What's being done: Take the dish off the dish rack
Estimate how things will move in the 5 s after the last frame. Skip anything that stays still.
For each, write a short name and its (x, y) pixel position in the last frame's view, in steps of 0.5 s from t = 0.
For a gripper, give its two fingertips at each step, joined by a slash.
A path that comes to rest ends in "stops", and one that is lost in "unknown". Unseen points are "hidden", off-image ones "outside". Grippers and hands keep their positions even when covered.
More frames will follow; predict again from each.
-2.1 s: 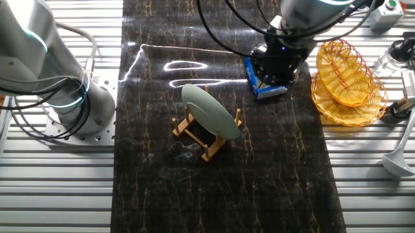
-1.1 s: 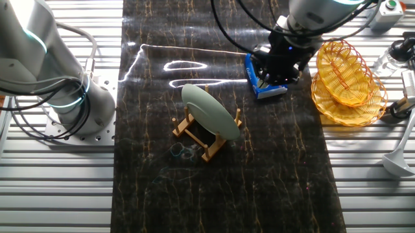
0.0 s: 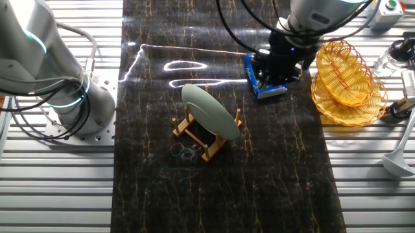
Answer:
gripper: (260, 88)/(260, 88) (262, 87)/(262, 87) (261, 87)/(261, 87) (262, 87)/(262, 87) (252, 87)/(252, 87) (239, 86)/(244, 86) (227, 94)/(241, 93) (221, 97)/(234, 96) (213, 100)/(226, 98) (210, 102)/(223, 100) (207, 104)/(219, 101)

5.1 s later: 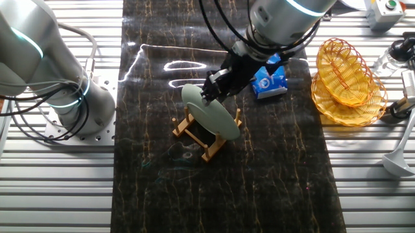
pale green dish: (211, 111) (211, 111) (212, 111) (212, 111) (216, 113) (216, 112) (219, 111) (219, 111) (221, 111) stops
wooden dish rack: (207, 126) (207, 126) (208, 125) (208, 125) (213, 124) (214, 123) (218, 123) (219, 122) stops
gripper: (207, 104)/(219, 101) (206, 103)/(219, 102) (207, 103)/(214, 102) (207, 103)/(213, 102) (209, 103)/(212, 102) (208, 103)/(211, 102) (209, 101)/(211, 101) (210, 101)/(212, 101) (213, 100)/(215, 100) stops

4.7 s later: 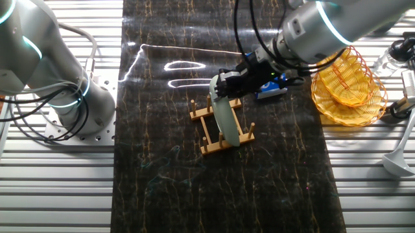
pale green dish: (224, 111) (225, 110) (225, 109) (225, 108) (223, 104) (225, 101) (227, 97) (231, 92) (236, 89) (245, 84) (250, 82)
gripper: (216, 100)/(217, 101) (216, 100)/(217, 100) (217, 99)/(218, 99) (217, 97)/(218, 97) (216, 92)/(217, 92) (215, 89)/(216, 90) (220, 83)/(222, 83) (228, 74)/(229, 75) (232, 69)/(233, 69) (241, 60)/(243, 61) (242, 58)/(243, 59)

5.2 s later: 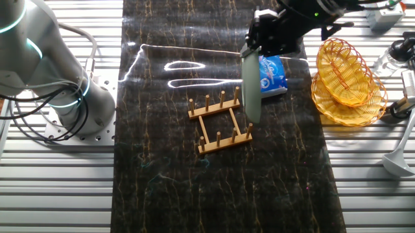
pale green dish: (251, 82) (254, 80) (259, 79) (267, 77) (281, 79) (295, 79) (304, 79) (306, 80) (305, 82) (301, 89) (293, 106)
gripper: (244, 56)/(245, 57) (242, 56)/(244, 57) (247, 52)/(249, 53) (252, 52)/(254, 52) (263, 55)/(265, 55) (276, 58)/(278, 58) (286, 57)/(288, 57) (289, 61)/(291, 61) (288, 61)/(290, 62) (284, 62)/(286, 63) (279, 60)/(291, 64)

